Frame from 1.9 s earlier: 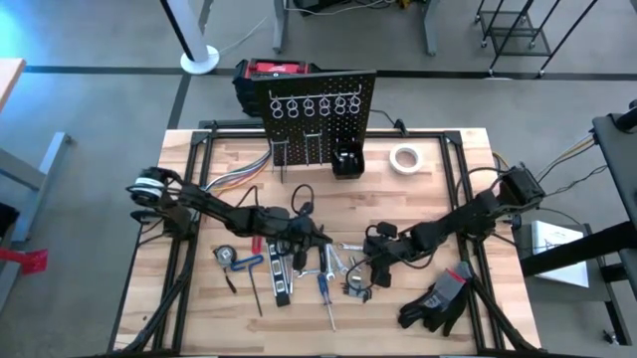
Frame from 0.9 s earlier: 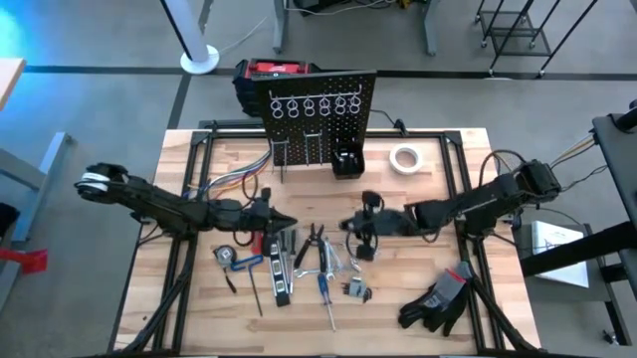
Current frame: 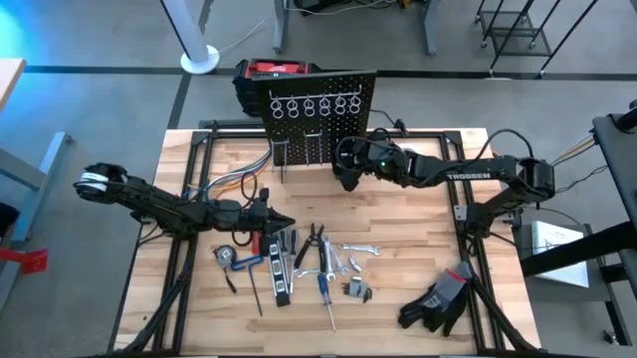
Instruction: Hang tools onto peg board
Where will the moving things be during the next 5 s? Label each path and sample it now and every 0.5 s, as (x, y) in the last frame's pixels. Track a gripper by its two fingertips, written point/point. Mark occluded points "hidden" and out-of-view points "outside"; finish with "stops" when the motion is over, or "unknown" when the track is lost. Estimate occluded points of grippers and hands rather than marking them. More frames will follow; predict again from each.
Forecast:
robot's right gripper: (338, 158)/(345, 150) (337, 196)/(342, 183) (345, 244)/(348, 233) (348, 262)/(352, 255) (350, 265)/(353, 260) (352, 260)/(354, 253) (348, 257)/(349, 247) (347, 253)/(348, 248) (338, 246)/(338, 243) (334, 212)/(335, 209) (335, 189)/(336, 186)

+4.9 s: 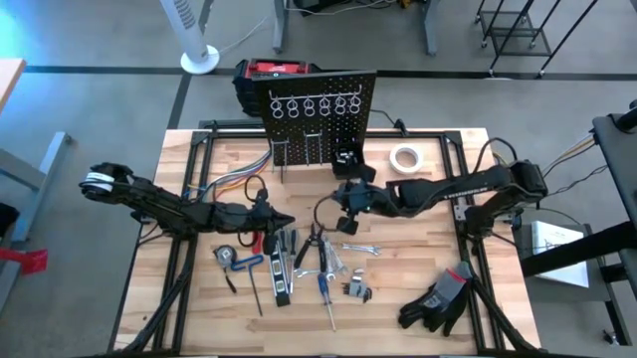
robot's right gripper: (333, 196)/(334, 193) (342, 164)/(344, 161) (342, 165)/(350, 155) (337, 220)/(340, 209) (350, 245)/(352, 235) (359, 258)/(362, 248) (364, 269)/(367, 255) (360, 275)/(363, 261) (360, 274)/(361, 262) (359, 273)/(359, 265) (357, 268)/(357, 261)

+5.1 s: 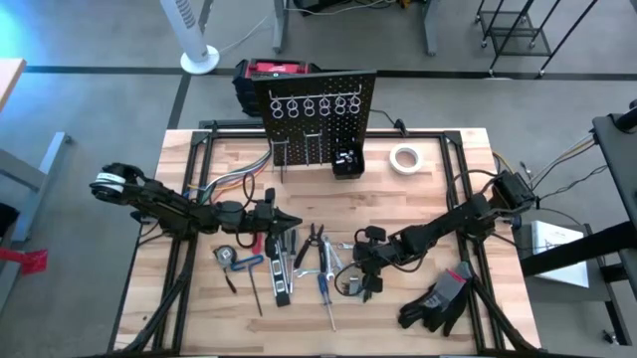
robot's right gripper: (356, 267)/(357, 260) (353, 265)/(354, 259) (346, 249)/(346, 246) (343, 193)/(344, 190) (344, 164)/(347, 160) (342, 169)/(348, 160) (338, 237)/(338, 230) (350, 277)/(350, 271) (353, 282)/(353, 275) stops

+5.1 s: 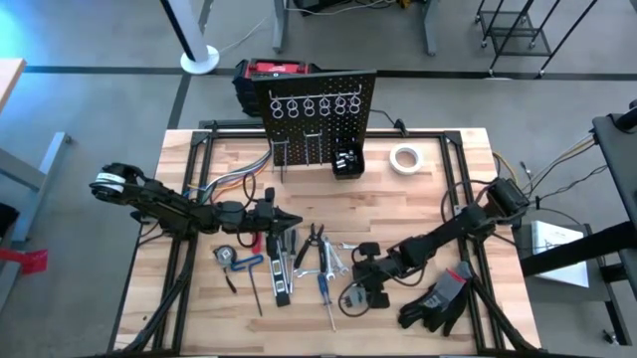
small chrome socket: hidden hidden (335, 227) hidden hidden hidden (352, 169) stops
robot's left gripper: (303, 220)/(303, 220) (303, 220)/(303, 220) (302, 224)/(302, 224) (298, 230)/(298, 230) (296, 218)/(296, 218) (296, 223)/(296, 226) (301, 221)/(302, 226) (304, 209)/(305, 214) (303, 218)/(304, 223) (300, 240)/(301, 245) (287, 250)/(288, 255)
robot's right gripper: (357, 286)/(356, 279) (344, 272)/(344, 270) (333, 213)/(333, 211) (341, 170)/(343, 166) (346, 158)/(352, 151) (340, 189)/(345, 180) (350, 219)/(353, 212) (356, 236)/(358, 229) (343, 250)/(344, 244) (324, 279)/(326, 274) (321, 278)/(326, 272)

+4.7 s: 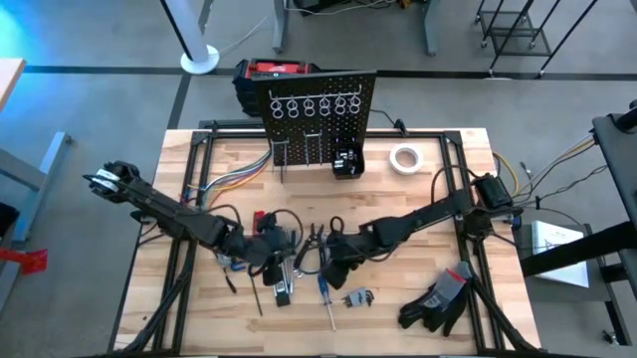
blue-handled screwdriver: (325, 299) (325, 299) (328, 295) (333, 288) (333, 273) (323, 222) (324, 161) (329, 99) (331, 78) (324, 85) (325, 93)
hex key set in grey holder: (358, 297) (358, 297) (360, 297) (362, 296) (368, 290) stops
silver wrench: (328, 261) (328, 261) hidden hidden (335, 239) stops
robot's left gripper: (294, 248)/(295, 253) (282, 250)/(283, 256) (277, 240)/(278, 245) (276, 239)/(277, 245) (275, 240)/(277, 246) (275, 240)/(277, 246) (276, 240)/(278, 245) (276, 234)/(279, 239) stops
robot's right gripper: (330, 274)/(334, 269) (319, 286)/(326, 278) (321, 286)/(330, 279) (327, 282)/(331, 278) (323, 266)/(326, 261) (316, 218)/(319, 212) (318, 141)/(321, 135) (328, 86)/(331, 81) (331, 73)/(335, 68) (320, 85)/(324, 80) (323, 92)/(331, 83)

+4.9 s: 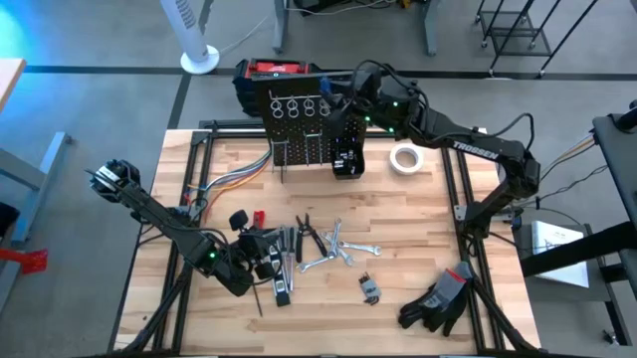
blue-handled screwdriver: (324, 92) (327, 96) (329, 99) (333, 103) (331, 98) (329, 94) (326, 95) (323, 97) (323, 99) (324, 99) (322, 108)
robot's right gripper: (322, 92)/(328, 84) (322, 94)/(333, 80) (321, 85)/(330, 70) (341, 109)/(348, 94) (329, 97)/(334, 90) (328, 89)/(331, 84) (327, 93)/(330, 87) (319, 102)/(323, 93) (321, 101)/(328, 87) (327, 95)/(336, 80) (333, 134)/(338, 115)

